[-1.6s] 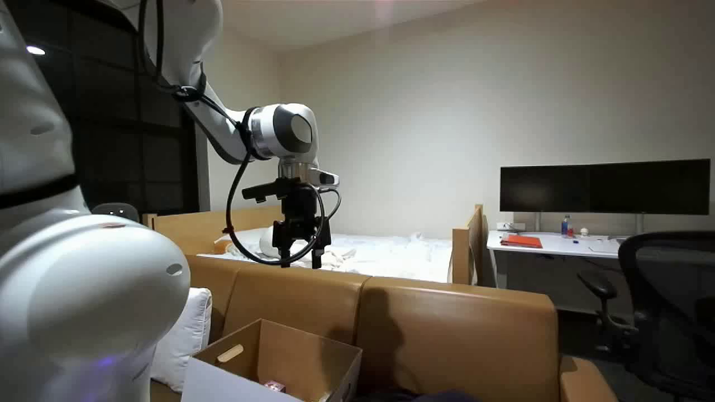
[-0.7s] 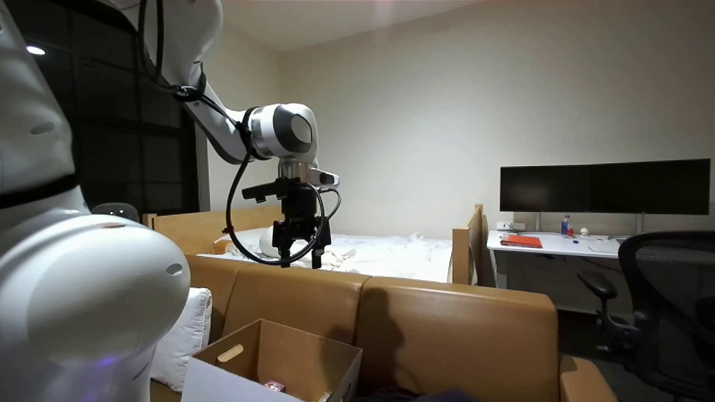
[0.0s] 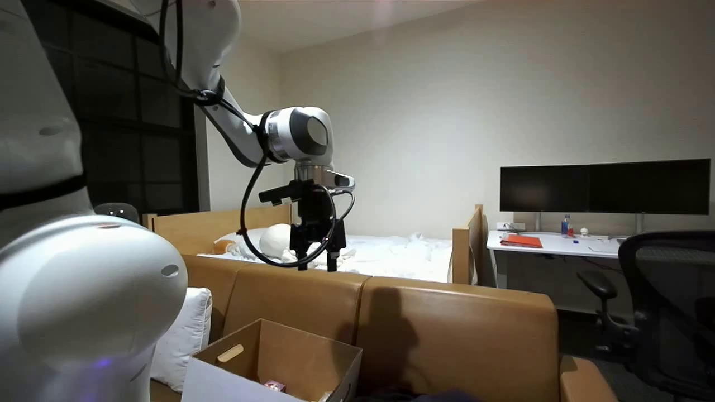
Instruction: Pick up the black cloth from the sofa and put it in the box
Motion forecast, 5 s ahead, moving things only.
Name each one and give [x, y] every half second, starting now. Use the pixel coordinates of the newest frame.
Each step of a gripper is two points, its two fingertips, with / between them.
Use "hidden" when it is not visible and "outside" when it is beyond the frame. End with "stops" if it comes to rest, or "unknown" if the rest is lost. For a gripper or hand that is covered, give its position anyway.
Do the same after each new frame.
gripper: [331, 271]/[304, 271] [374, 285]/[350, 282] [393, 298]/[371, 294] [386, 296]/[364, 290] [418, 306]/[397, 300] [441, 338]/[418, 329] [442, 342]/[420, 333] [446, 352]/[425, 343] [459, 385]/[440, 374] stops

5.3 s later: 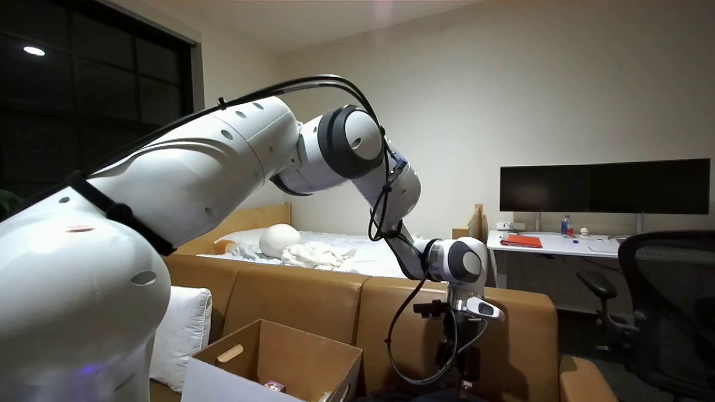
gripper: [462, 400]/[444, 390] outside outside outside outside outside/[464, 400] outside outside outside stops

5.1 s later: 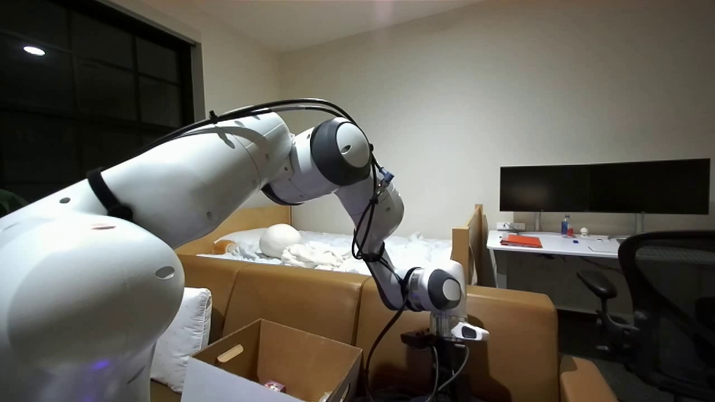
black cloth: [422, 398] [422, 398] [422, 398] [422, 398] [422, 398] [429, 392] [430, 373] [387, 340] [354, 317] [328, 299] [324, 303]
gripper: outside outside outside outside outside [429, 377]/[429, 377] [409, 327]/[409, 326] [371, 248]/[371, 248] [322, 167]/[322, 167] [309, 140]/[309, 140] [299, 155]/[299, 155]

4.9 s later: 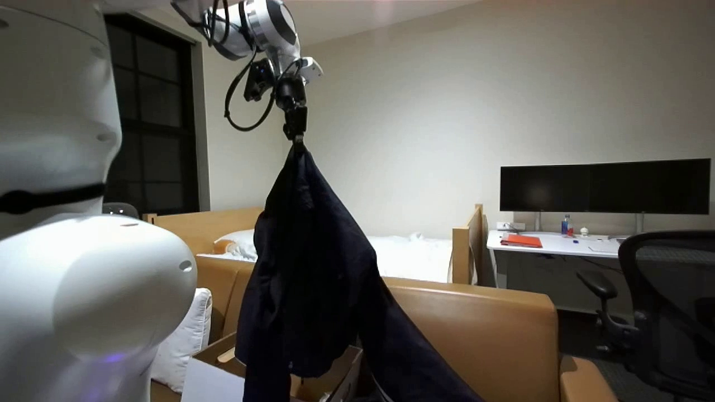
black cloth: [325, 301] [317, 312] [318, 332] [323, 349] [328, 359] [331, 364] stops
gripper: [301, 152]/[301, 152] [291, 168]/[291, 168] [306, 204]/[306, 204] [321, 245]/[321, 245] [323, 282]/[323, 283] [322, 310]/[322, 311] [327, 326]/[327, 326] [329, 329]/[324, 334] [333, 317]/[320, 329] [340, 278]/[325, 292] [367, 264]/[353, 276]

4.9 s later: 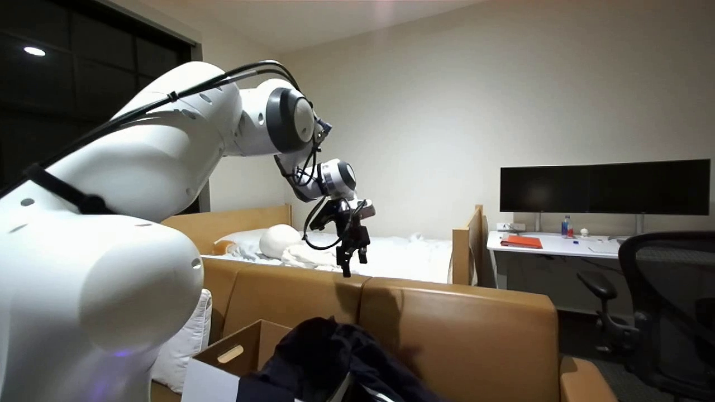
gripper: [363, 263]/[349, 275] [392, 294]/[377, 299] [415, 329]/[398, 328] [444, 358]/[426, 354] [448, 366]/[430, 359] [447, 381]/[430, 373] outside/[435, 400] outside outside outside outside

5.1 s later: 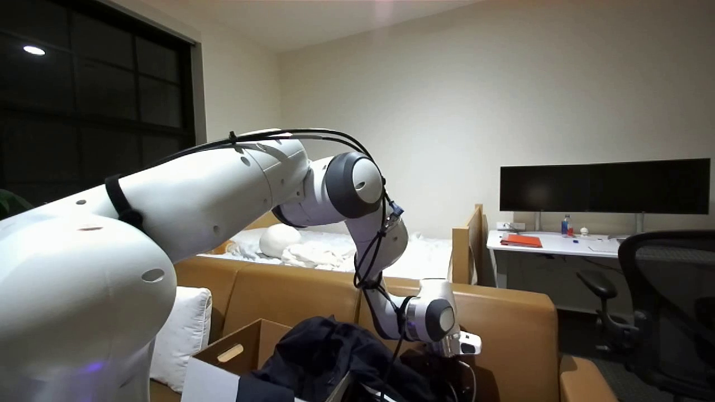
black cloth: [334, 366] [334, 366] [334, 366] [334, 366] [334, 366] [334, 366] [334, 366] [334, 366] [335, 367] [337, 367] [352, 367]
gripper: outside outside/[444, 396] outside/[436, 387] outside/[437, 389] outside/[443, 387] outside/[442, 401] outside outside outside outside [452, 374]/[452, 374]

